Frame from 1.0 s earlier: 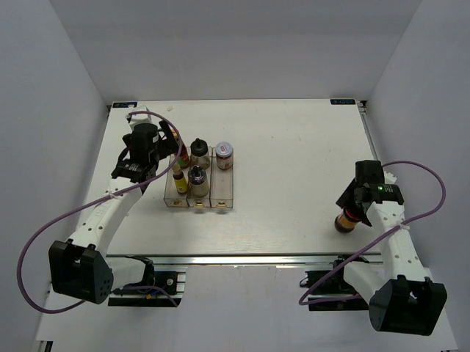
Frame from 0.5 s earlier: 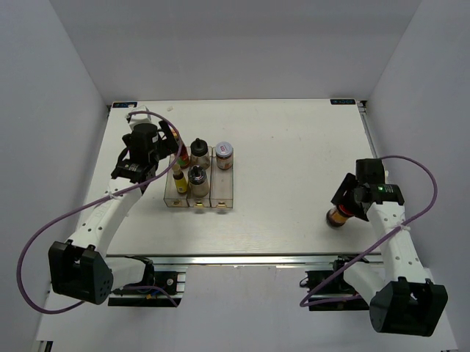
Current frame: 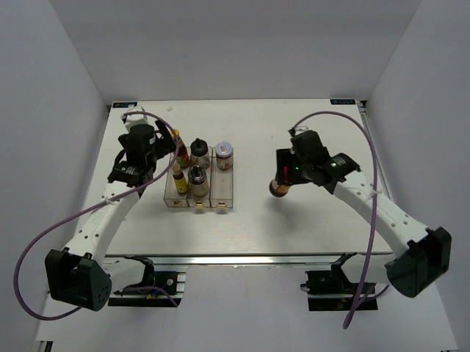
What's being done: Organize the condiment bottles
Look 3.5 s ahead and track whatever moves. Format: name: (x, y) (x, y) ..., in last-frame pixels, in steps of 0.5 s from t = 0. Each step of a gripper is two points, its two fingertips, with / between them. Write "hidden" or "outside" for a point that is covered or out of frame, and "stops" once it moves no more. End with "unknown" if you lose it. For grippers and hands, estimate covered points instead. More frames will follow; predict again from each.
red-lidded dark sauce jar: (282, 183) (235, 167) (224, 171) (223, 177) (222, 180) stops
robot's left gripper: (145, 147)/(169, 138) (139, 150)/(163, 139) (133, 155)/(157, 143) (132, 156)/(156, 144) (132, 156)/(156, 144) (133, 157)/(157, 146) (130, 158)/(154, 146) (116, 163)/(138, 148)
robot's right gripper: (276, 178)/(295, 176) (226, 165)/(244, 157) (217, 168)/(234, 159) (215, 175)/(231, 167) (214, 179)/(230, 171) (209, 175)/(229, 165) (231, 148)/(254, 142) (300, 161)/(324, 165)

